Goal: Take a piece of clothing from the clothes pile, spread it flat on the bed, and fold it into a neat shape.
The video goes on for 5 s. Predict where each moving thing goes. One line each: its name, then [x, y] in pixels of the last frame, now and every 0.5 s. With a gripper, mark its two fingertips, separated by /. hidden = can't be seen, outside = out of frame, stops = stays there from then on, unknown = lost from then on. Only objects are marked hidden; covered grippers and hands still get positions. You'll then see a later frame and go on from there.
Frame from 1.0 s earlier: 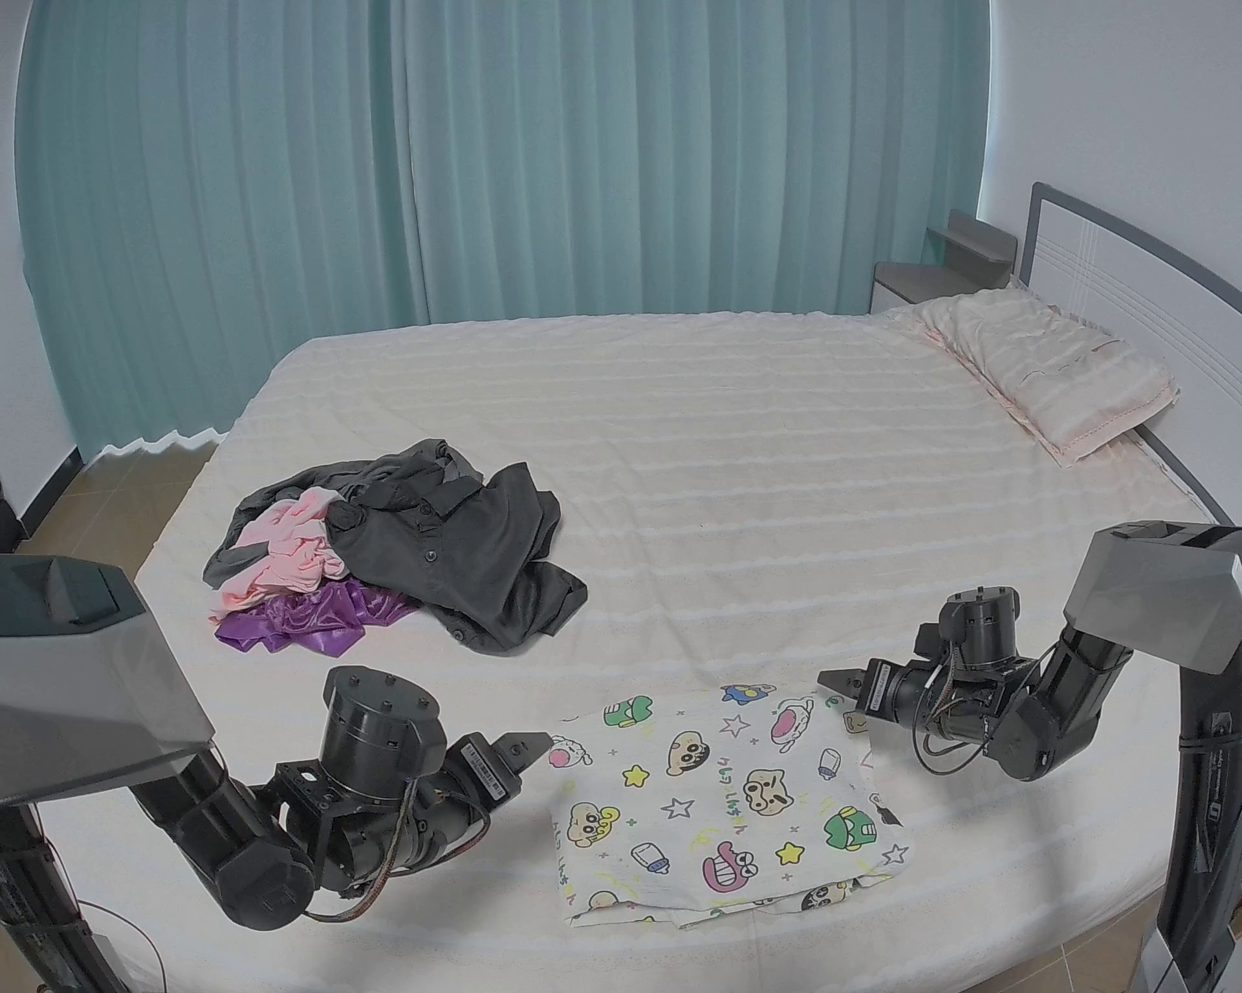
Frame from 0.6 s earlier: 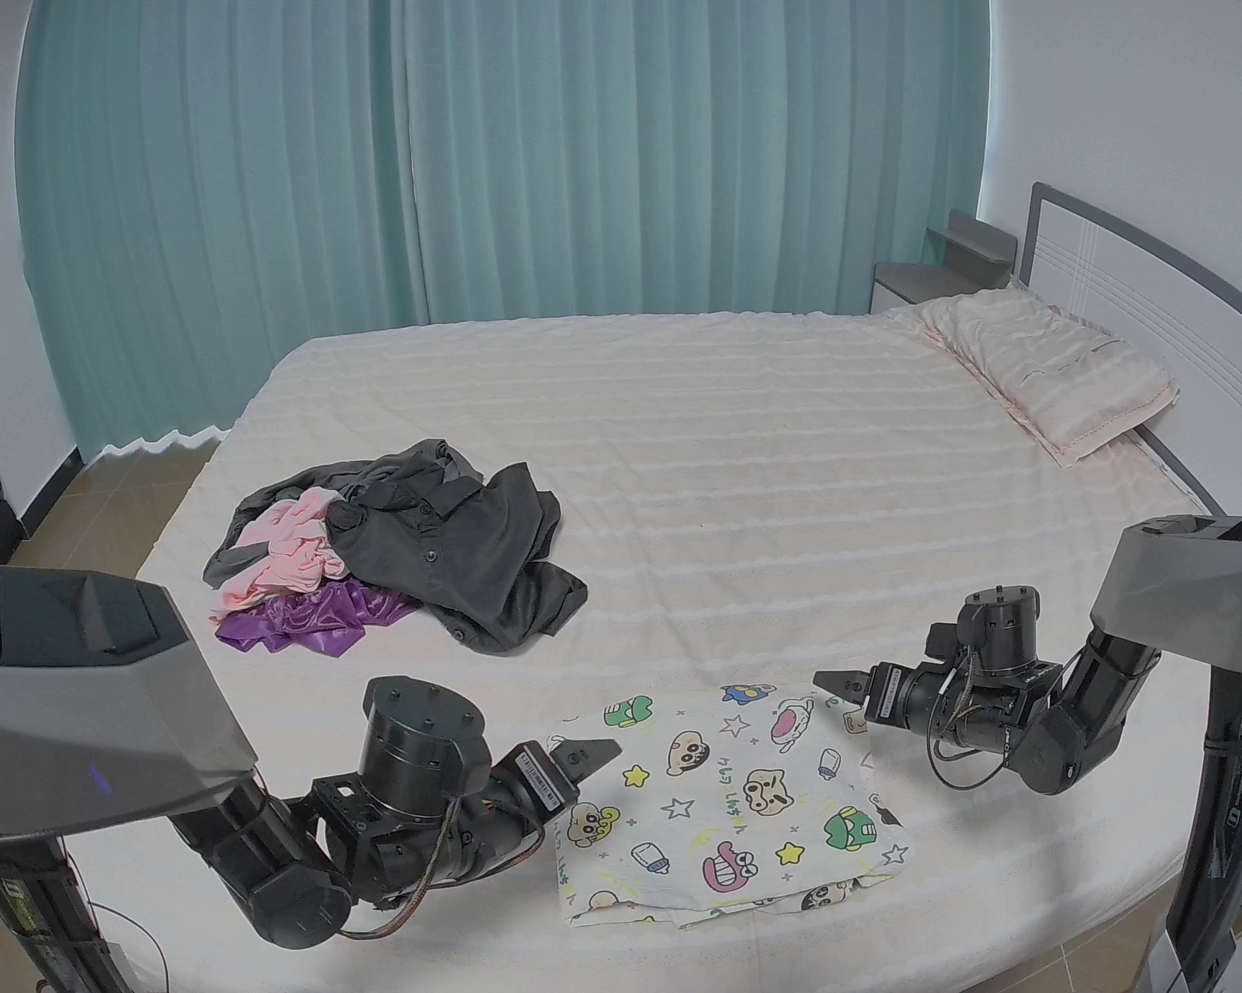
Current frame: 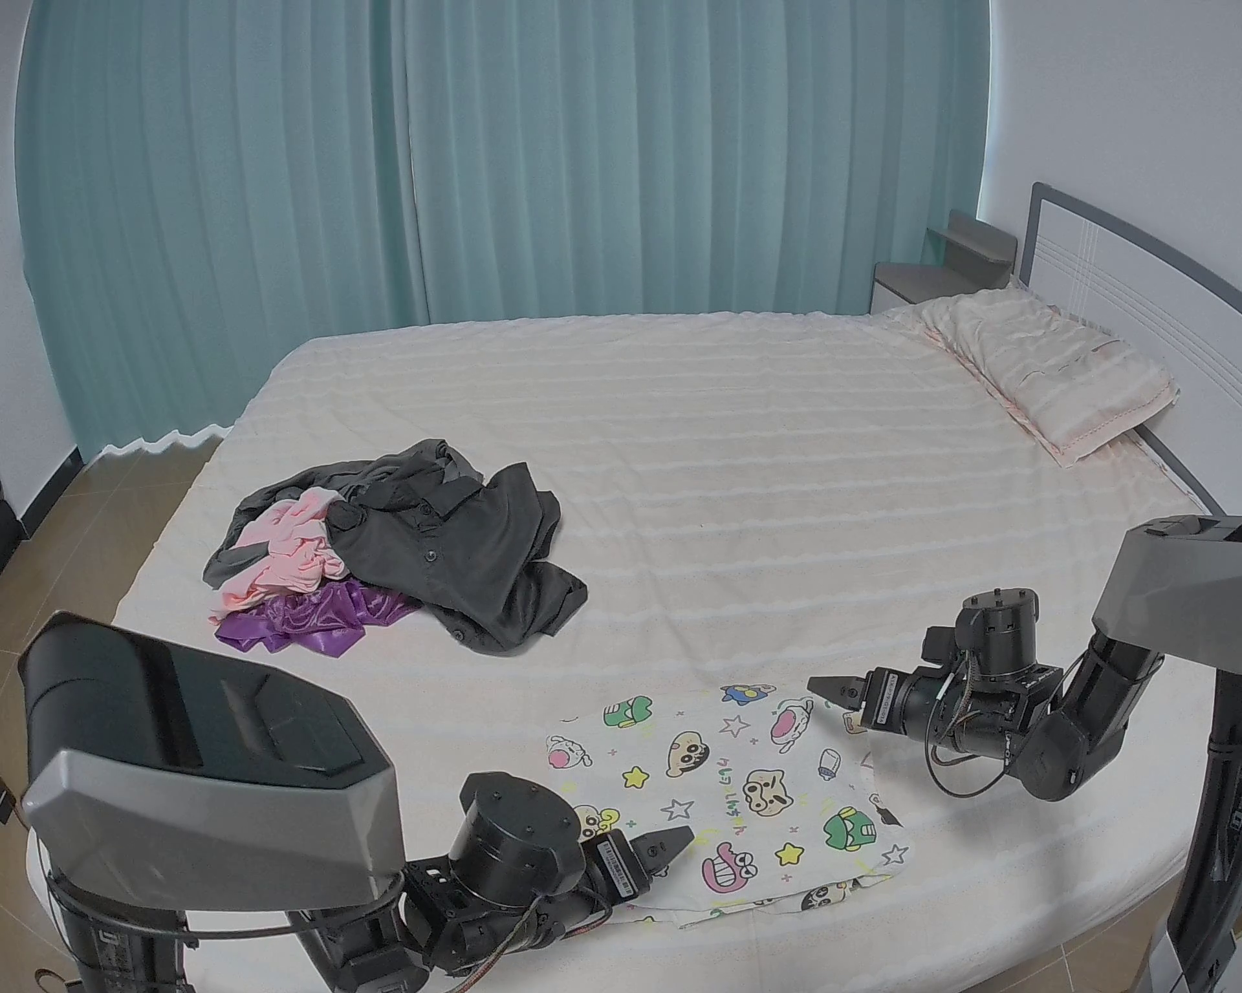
robot's left gripper: [598, 868]/[684, 830] [583, 894]/[674, 869] [555, 860]/[633, 815] [545, 837]/[619, 788] [404, 682]/[480, 630] [176, 595]/[241, 536] [13, 685]/[74, 666] outside [34, 815]/[116, 849] [55, 826]/[143, 871] [55, 826]/[142, 871]
robot's right gripper: [813, 683]/[879, 698] [831, 730]/[900, 730] [847, 818]/[916, 792] [863, 834]/[936, 799] [930, 735]/[1003, 707] [1070, 724]/[1127, 683] [1118, 872]/[1179, 800] [1159, 854]/[1227, 802] stops

